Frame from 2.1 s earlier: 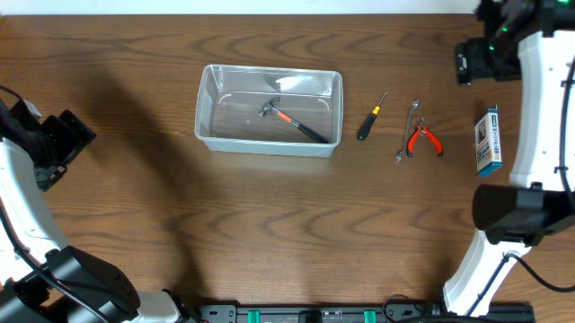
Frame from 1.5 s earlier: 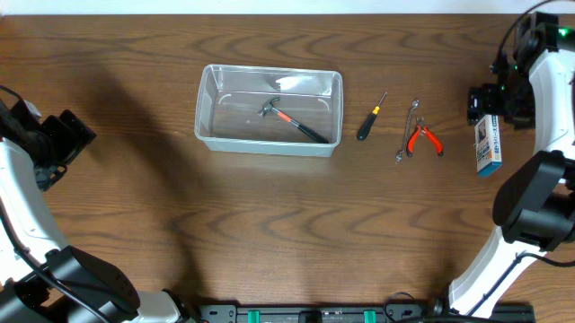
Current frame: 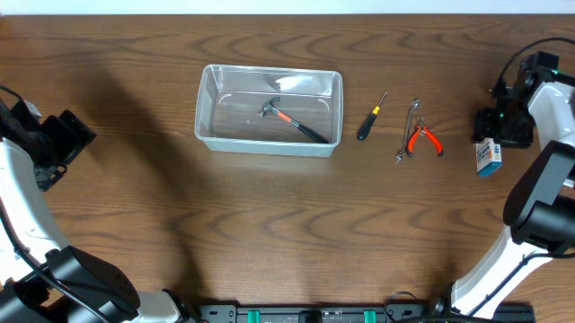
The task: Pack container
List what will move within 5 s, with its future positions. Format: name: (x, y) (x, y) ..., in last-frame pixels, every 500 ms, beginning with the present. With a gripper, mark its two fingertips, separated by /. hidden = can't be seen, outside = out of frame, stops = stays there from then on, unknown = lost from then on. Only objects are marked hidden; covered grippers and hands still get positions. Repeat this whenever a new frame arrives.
blue and white box: (488, 141) (489, 141) (488, 142) hidden hidden hidden hidden (265, 113) (257, 120) (248, 127) (243, 132)
clear plastic container: (269, 110) (269, 110) (269, 110) (269, 110) (269, 110) (269, 110) (269, 110) (269, 111) (268, 116) (267, 121) (267, 124)
small orange and black hammer: (293, 121) (293, 121) (293, 121) (293, 121) (293, 121) (293, 121) (293, 121) (293, 122) (293, 127) (292, 132) (292, 135)
robot's right gripper: (475, 140)/(503, 145) (473, 152)/(494, 155) (481, 154)/(486, 155) (475, 67)/(481, 67) (328, 33)/(333, 29) (264, 81)/(267, 77) (270, 114)/(273, 110) (263, 121)/(266, 118) (236, 149)/(248, 129) (245, 141)/(261, 119) (266, 124)/(287, 103)

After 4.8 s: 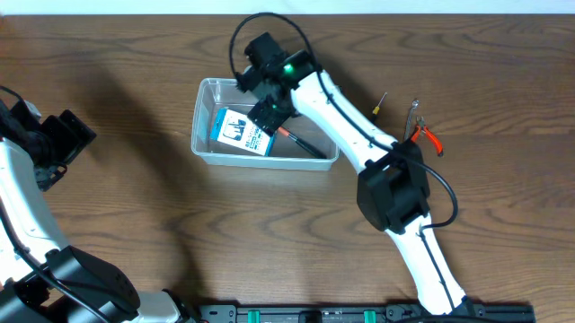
robot's right gripper: (262, 126)/(281, 105) (300, 99)/(331, 79) (379, 80)/(418, 77) (369, 94)/(413, 93) (394, 102)/(429, 105) (392, 118)/(420, 121) (392, 115)/(420, 118) (382, 114)/(411, 116) (380, 117)/(409, 119) (382, 124)/(406, 126) (393, 125)/(415, 129)

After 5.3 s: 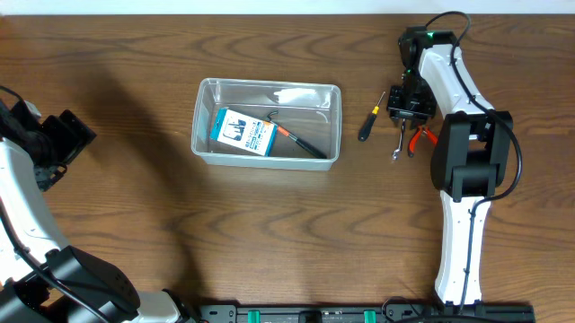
silver wrench: (402, 130) (405, 131) (403, 125) (388, 94) (343, 92) (306, 102) (299, 119) (299, 143) (299, 158) stops
robot's right gripper: (399, 125)/(410, 127) (407, 126)/(407, 126) (408, 120)/(408, 120) (402, 73)/(402, 73) (319, 83)/(319, 83) (285, 97)/(285, 97) (278, 122)/(278, 122) (269, 131)/(274, 112) (294, 81)/(317, 68) (374, 68)/(403, 71) (365, 91)/(392, 105)

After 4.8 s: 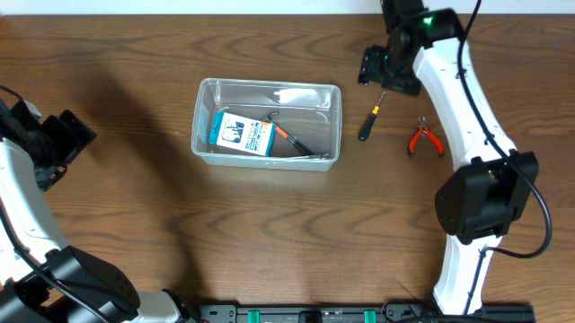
black and yellow screwdriver: (371, 118) (371, 118) (371, 118) (371, 118) (374, 120) (375, 120) (375, 120) (379, 119) (382, 119) (352, 105) (313, 88)
robot's right gripper: (366, 80)/(397, 89) (362, 102)/(391, 122) (362, 109)/(390, 133) (364, 117)/(388, 137) (364, 132)/(385, 150) (360, 125)/(384, 141) (364, 129)/(391, 138) (375, 132)/(385, 136) (380, 135)/(386, 137) (386, 81)/(392, 82) (331, 79)/(336, 76)

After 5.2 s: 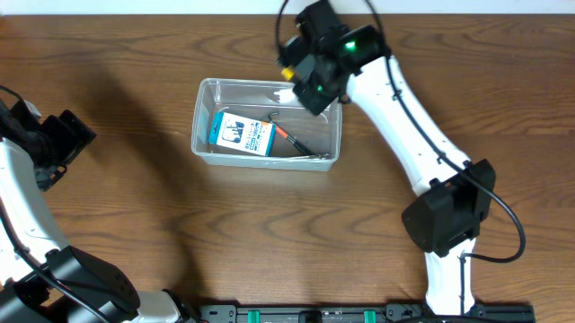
black and yellow screwdriver: (297, 82) (290, 103) (282, 124) (281, 131) stops
robot's right gripper: (306, 101)/(310, 97) (293, 118)/(295, 113) (294, 134)/(296, 129) (284, 137)/(299, 115) (319, 107)/(346, 88) (418, 92)/(455, 92) (411, 131)/(443, 135) (416, 138)/(443, 147) (410, 138)/(435, 147) (406, 139)/(425, 146) (408, 140)/(414, 143)

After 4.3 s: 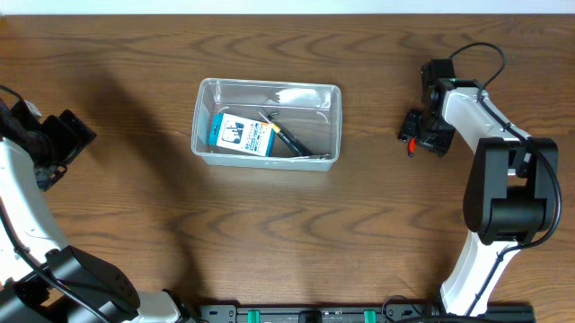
red-handled pliers: (425, 137) (425, 137) (424, 137) (416, 98) (359, 89) (302, 81) (277, 88) hidden (293, 131) stops
robot's right gripper: (406, 140)/(430, 149) (407, 139)/(417, 143) (409, 142)/(412, 143) (415, 88)/(418, 89) (358, 48)/(361, 47) (289, 78)/(292, 76) (282, 120)/(284, 118) (287, 136)/(289, 134) (283, 140)/(292, 129) (289, 133)/(303, 120) (385, 28)/(439, 20)

